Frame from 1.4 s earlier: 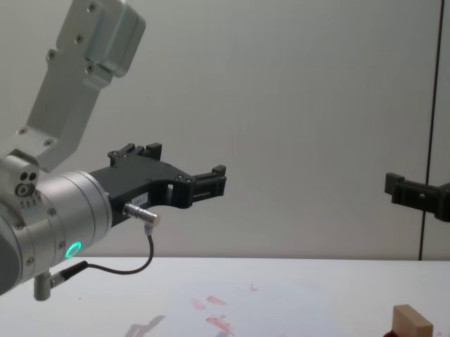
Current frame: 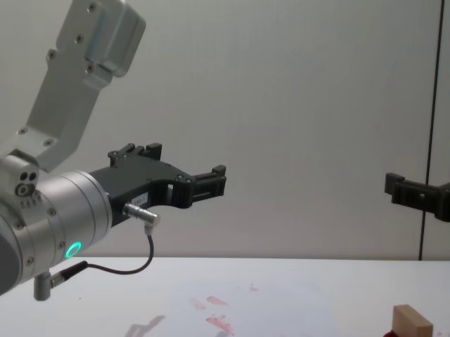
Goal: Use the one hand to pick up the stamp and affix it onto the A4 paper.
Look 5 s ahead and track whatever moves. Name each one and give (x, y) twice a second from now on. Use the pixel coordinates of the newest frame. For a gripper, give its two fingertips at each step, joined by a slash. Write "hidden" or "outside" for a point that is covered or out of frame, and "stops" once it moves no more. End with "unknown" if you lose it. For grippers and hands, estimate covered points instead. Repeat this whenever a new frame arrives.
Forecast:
robot's right gripper: (386, 184)/(448, 173) (386, 184)/(448, 173) (405, 210)/outside (445, 287)/outside (418, 311)/outside (393, 328)/outside (366, 330)/(424, 317) (364, 325)/(422, 312) (370, 328)/(429, 313) (369, 325)/(424, 310) (381, 321)/(411, 313)

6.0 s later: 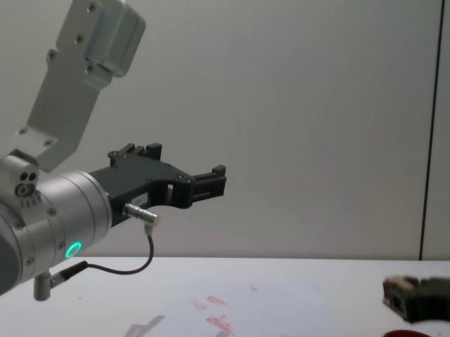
wooden block stamp: (402, 297) (368, 234) (304, 241) (259, 300) (257, 336) (256, 326) (267, 271) (300, 234) (356, 243) (388, 274) (405, 300)
robot's right gripper: (386, 291)/(399, 287) (351, 222)/(364, 219) (285, 233)/(297, 229) (240, 301)/(251, 294) outside/(252, 335) outside (239, 290)/(250, 284) (283, 211)/(294, 208) (343, 236)/(355, 232) (371, 264)/(383, 259) (387, 291)/(399, 286)

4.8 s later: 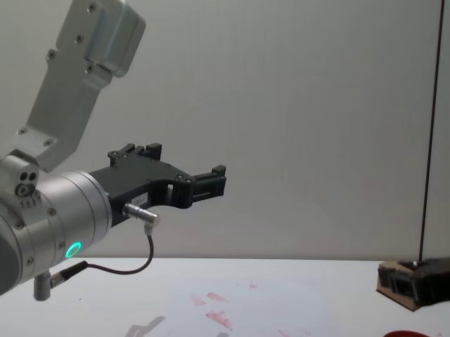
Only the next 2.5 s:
wooden block stamp: (399, 286) (414, 313) (419, 320) (408, 319) (397, 324) (395, 328)
robot's right gripper: (382, 278)/(393, 273) (398, 310)/(410, 305) (405, 312)/(417, 308) (389, 312)/(401, 307) (379, 315)/(391, 310) (363, 321)/(398, 305)

